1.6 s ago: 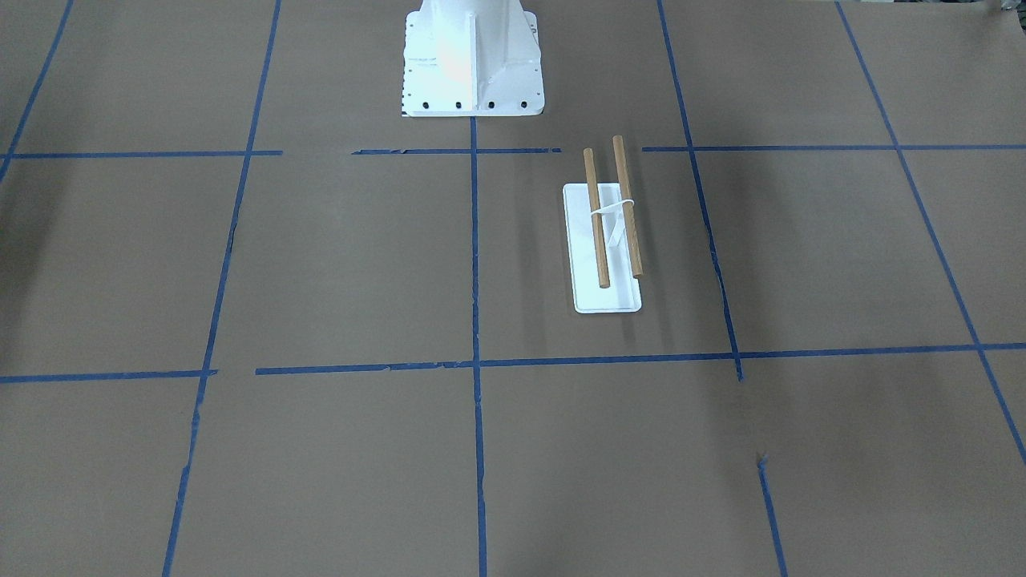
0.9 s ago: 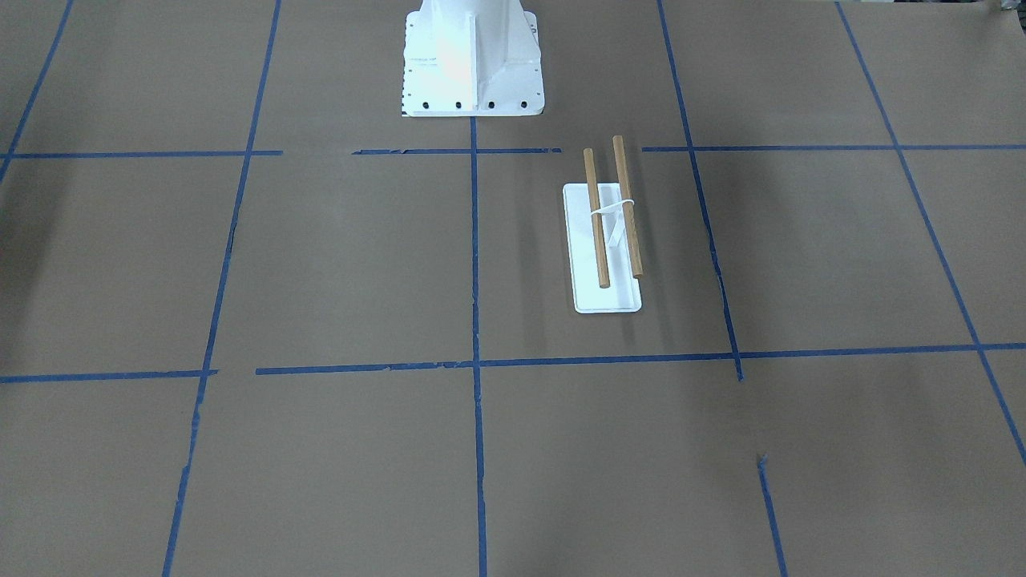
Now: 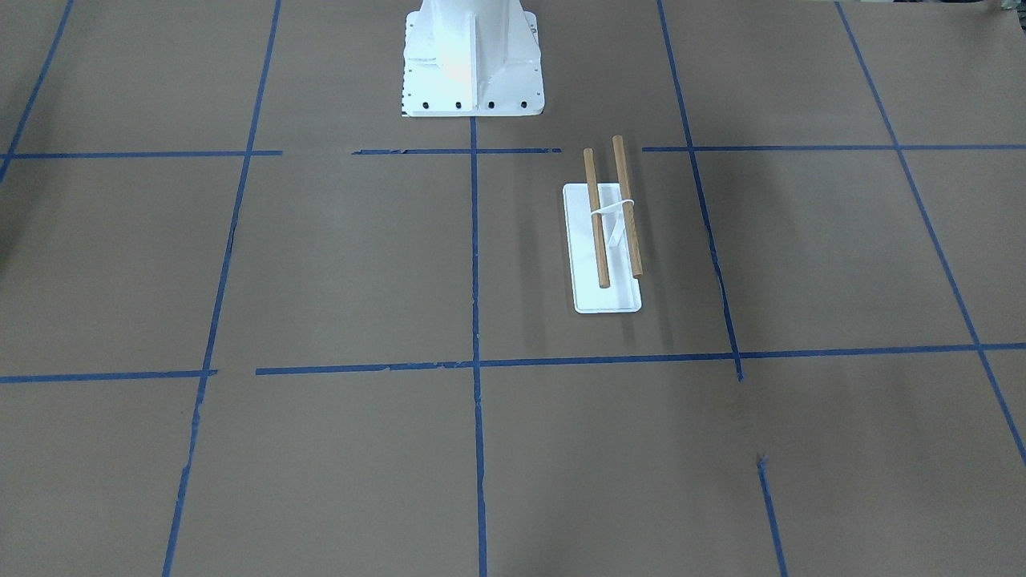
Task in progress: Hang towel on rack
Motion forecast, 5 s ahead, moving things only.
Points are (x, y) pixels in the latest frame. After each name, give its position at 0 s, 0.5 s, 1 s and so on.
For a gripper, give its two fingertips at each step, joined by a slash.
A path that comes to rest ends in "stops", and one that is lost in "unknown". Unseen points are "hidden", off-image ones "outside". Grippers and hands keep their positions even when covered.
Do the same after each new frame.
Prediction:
purple towel: hidden hidden hidden hidden hidden hidden (115, 349) (252, 314) (396, 225) (465, 171) (482, 144)
robot's left gripper: outside outside outside outside outside outside outside (965, 276)/(915, 265) (775, 265)/(739, 254) (696, 251)/(664, 246) (641, 233)/(609, 234)
robot's right gripper: outside outside outside outside outside outside outside (246, 293)/(237, 295) (406, 194)/(399, 200) (473, 132)/(467, 139) (489, 103)/(483, 111)

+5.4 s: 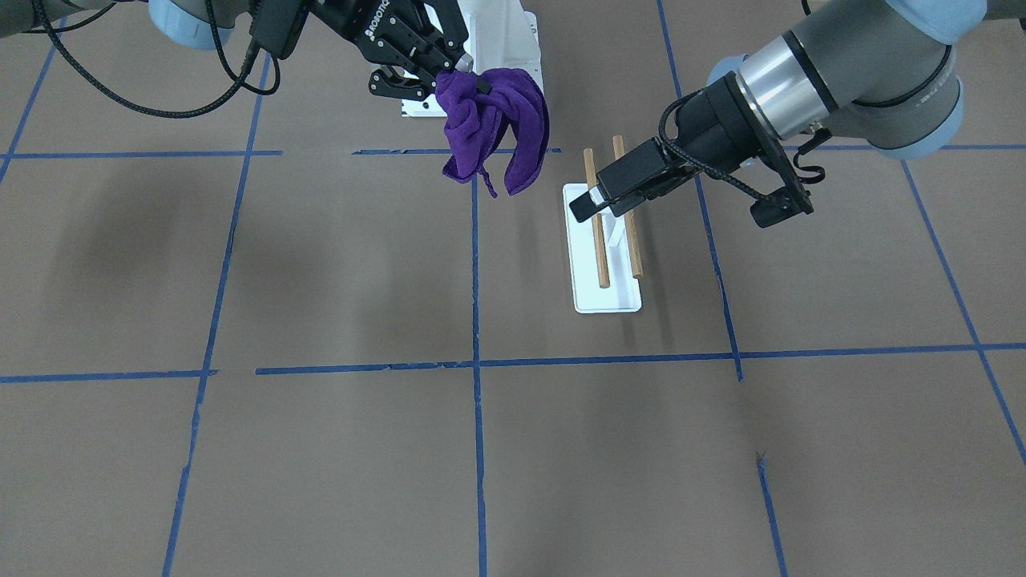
purple towel: (494, 123) (492, 122) (490, 121) (486, 121) (478, 124) (470, 127) (483, 144) (516, 175) (549, 207) (511, 186) (475, 154)
robot's left gripper: (609, 210)/(574, 213) (565, 176)/(524, 176) (543, 161)/(502, 161) (523, 163)/(507, 164) (519, 166)/(517, 166) (522, 164)/(521, 164) (534, 168)/(533, 168) (555, 175)/(553, 175) (559, 179)/(558, 180) (508, 136)/(506, 136) (495, 105)/(493, 104)
robot's right gripper: (488, 96)/(481, 105) (486, 96)/(480, 104) (486, 94)/(480, 103) (485, 94)/(478, 103) (484, 94)/(478, 103) (492, 66)/(465, 109) (475, 40)/(434, 111) (365, 79)/(329, 141) (214, 166)/(172, 208) (130, 228)/(69, 253) (73, 248)/outside

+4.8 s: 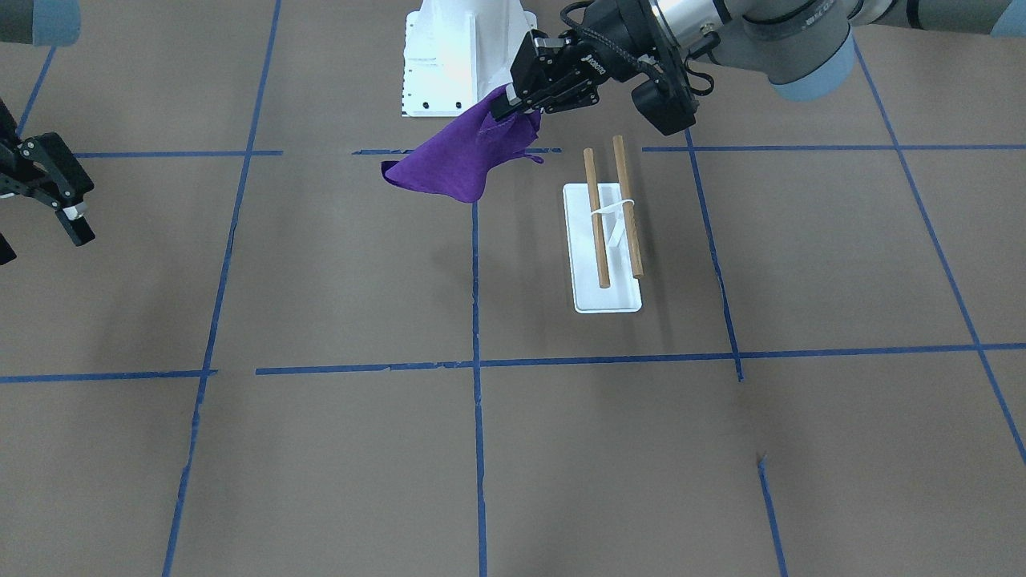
purple towel: (462, 154) (492, 154) (514, 168) (514, 216) (550, 219) (582, 216) (613, 213) (620, 214) (611, 217) (602, 220) (600, 221)
robot's left gripper: (495, 115)/(494, 115) (497, 97)/(496, 95) (492, 123)/(490, 121) (503, 171)/(501, 169) (597, 188)/(595, 186) (674, 192)/(672, 191) (709, 199)/(707, 198) (722, 216)/(711, 211) (778, 226)/(723, 206) (887, 235)/(823, 221) outside/(959, 249)
robot's right gripper: (90, 244)/(18, 262) (53, 248)/outside (22, 239)/outside outside outside outside outside outside outside outside outside

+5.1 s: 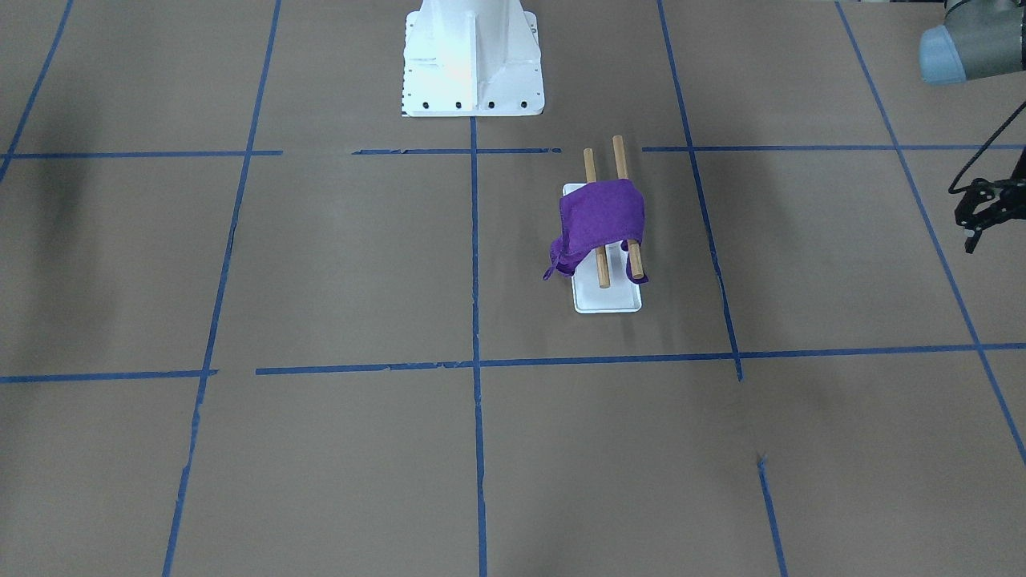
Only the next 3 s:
robot's left gripper: outside/(975, 252) outside outside outside stops

